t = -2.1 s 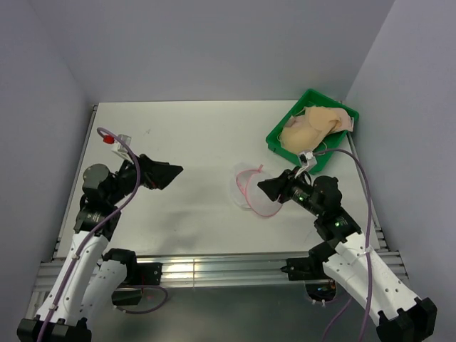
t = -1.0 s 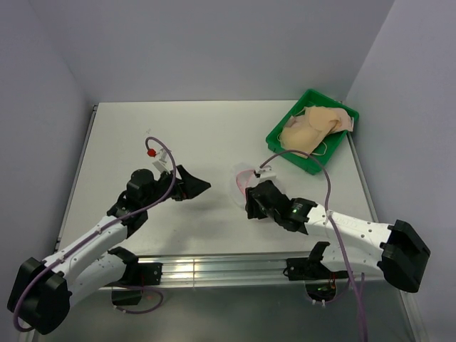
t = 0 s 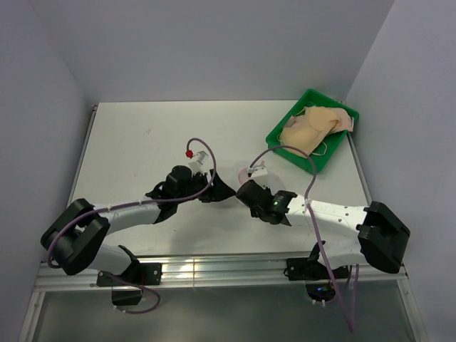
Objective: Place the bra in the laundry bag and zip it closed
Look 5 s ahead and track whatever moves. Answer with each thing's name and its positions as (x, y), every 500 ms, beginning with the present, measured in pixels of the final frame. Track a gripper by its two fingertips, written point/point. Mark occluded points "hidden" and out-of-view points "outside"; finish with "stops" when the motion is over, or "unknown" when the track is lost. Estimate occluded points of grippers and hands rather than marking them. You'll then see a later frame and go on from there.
pink-trimmed mesh laundry bag: (258, 186) (256, 187) (247, 186) (197, 169) (194, 183) (198, 184) (202, 180) (203, 177) (201, 175) (203, 177) (206, 181)
robot's left gripper: (223, 192)/(235, 192) (234, 183)/(242, 183) (231, 178)/(231, 178) (177, 166)/(177, 166) (144, 165)/(157, 159) (163, 184)/(178, 177) (187, 180)/(202, 177) (181, 176)/(181, 176) (169, 180)/(169, 180) (177, 174)/(177, 174) (176, 180)/(176, 180)
robot's right gripper: (258, 205)/(258, 205) (254, 205)/(254, 205) (250, 201)/(250, 201) (205, 180)/(205, 180) (193, 172)/(193, 172) (213, 172)/(213, 172) (219, 176)/(219, 176) (226, 176)/(226, 176) (232, 170)/(233, 170) (236, 168)/(236, 168) (233, 177)/(233, 177)

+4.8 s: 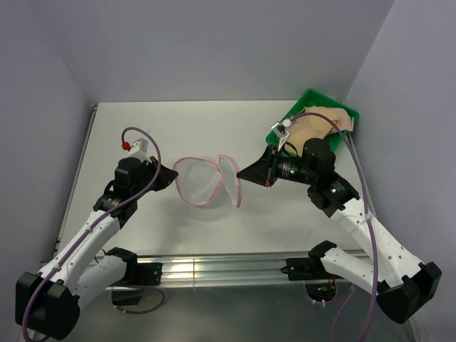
beige bra: (310, 130) (310, 130) (310, 130) (310, 130) (310, 130) (309, 130) (307, 130) (306, 129) (301, 134) (268, 199) (266, 214)
robot's left gripper: (176, 173)/(176, 173) (176, 182)/(176, 182) (171, 178)/(180, 174) (164, 162)/(179, 159) (161, 168)/(181, 172) (160, 170)/(179, 174) (159, 169)/(178, 174) (161, 169)/(179, 173) (176, 169)/(191, 173) (219, 179)/(234, 187) (236, 191)/(254, 196)
robot's right gripper: (237, 174)/(237, 174) (235, 175)/(236, 176) (246, 157)/(258, 159) (278, 144)/(288, 148) (298, 131)/(314, 142) (300, 130)/(315, 141) (304, 136)/(308, 139) (313, 120)/(315, 121) (309, 122)/(310, 123) (277, 188)/(293, 193) (281, 191)/(293, 194)

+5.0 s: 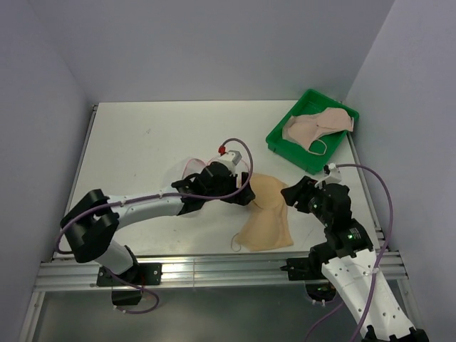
beige bra: (266, 214) (266, 214) (265, 212) (259, 201) (249, 196) (239, 184) (234, 178) (236, 185) (246, 185) (246, 185) (247, 178)
robot's left gripper: (236, 191)/(254, 196) (240, 192)/(255, 194) (253, 194)/(253, 194) (254, 188)/(254, 188) (244, 183)/(244, 183) (229, 177)/(229, 177) (218, 168)/(218, 168) (226, 179)/(226, 179) (217, 172)/(231, 190) (211, 180)/(225, 199) (232, 198)/(232, 198)
robot's right gripper: (281, 191)/(293, 194) (279, 192)/(289, 195) (276, 191)/(287, 194) (271, 186)/(286, 189) (263, 178)/(277, 170) (258, 188)/(266, 171) (262, 188)/(271, 171) (251, 164)/(257, 147) (247, 159)/(247, 159) stops

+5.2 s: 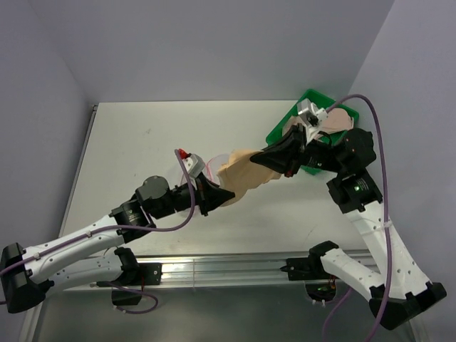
pink-trimmed mesh laundry bag: (207, 182) (207, 182) (207, 182) (207, 182) (207, 182) (207, 182) (208, 183) (211, 183) (212, 182) (216, 186) (224, 197)
beige bra: (247, 175) (232, 179) (224, 193) (221, 207) (223, 202) (226, 183) (223, 166) (214, 155) (210, 167) (208, 189) (204, 201)
robot's left gripper: (234, 193)/(234, 193) (223, 167)/(223, 167) (225, 184)/(225, 184) (223, 197)/(223, 197) (223, 187)/(225, 198) (166, 153)/(181, 152) (177, 179)/(188, 177) (191, 177)/(191, 177) (191, 179)/(191, 179) (192, 176)/(192, 176) (197, 178)/(197, 178)
robot's right gripper: (251, 156)/(251, 156) (253, 207)/(253, 190) (242, 187)/(249, 164) (234, 207)/(230, 185) (229, 205)/(229, 203) (228, 183)/(228, 183) (229, 149)/(229, 149) (219, 136)/(219, 136) (207, 167)/(207, 168) (203, 189)/(203, 189) (192, 198)/(192, 198)

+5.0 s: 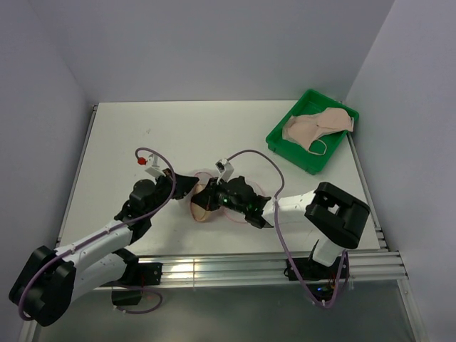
pink-trimmed mesh laundry bag: (224, 197) (225, 191) (224, 185) (223, 185) (219, 185) (219, 183) (219, 179) (213, 153) (191, 164) (170, 163) (174, 167)
beige bra: (204, 202) (206, 194) (208, 194) (207, 193) (202, 190) (202, 189) (202, 188) (205, 174) (188, 181) (166, 179) (165, 182)
robot's left gripper: (197, 178)/(197, 178) (199, 182)/(199, 182) (197, 184)/(197, 184) (190, 180)/(190, 180) (186, 179)/(186, 179) (187, 180)/(187, 180) (187, 177)/(187, 177) (182, 159)/(182, 159) (167, 151)/(167, 151) (133, 163)/(139, 156) (125, 162)/(138, 151)
robot's right gripper: (192, 198)/(192, 198) (198, 177)/(198, 177) (194, 177)/(202, 179) (194, 183)/(215, 182) (228, 173)/(240, 173) (251, 179)/(263, 181) (258, 173)/(258, 173) (253, 137)/(253, 137) (218, 151)/(218, 151) (194, 148)/(194, 148) (205, 145)/(213, 145)

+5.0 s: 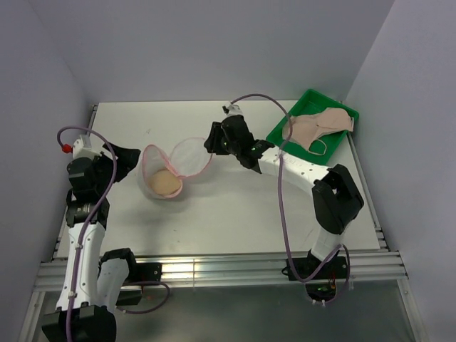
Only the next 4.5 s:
pale pink bra: (317, 128) (317, 128) (317, 128) (317, 127) (306, 118) (258, 135) (248, 204) stops
robot's left gripper: (125, 162)/(138, 151) (174, 161)/(188, 165) (181, 173)/(193, 181) (179, 171)/(192, 180) (179, 171)/(192, 178) (182, 171)/(194, 178) (199, 180)/(211, 185) (213, 192)/(223, 194) (220, 199)/(233, 200) (227, 193)/(234, 193)
robot's right gripper: (205, 145)/(213, 145) (260, 121)/(275, 126) (296, 132)/(315, 141) (307, 139)/(308, 139) (318, 98)/(318, 98) (260, 150)/(260, 150) (259, 194)/(271, 196) (256, 188)/(267, 191) (257, 182)/(268, 185) (260, 183)/(270, 186)

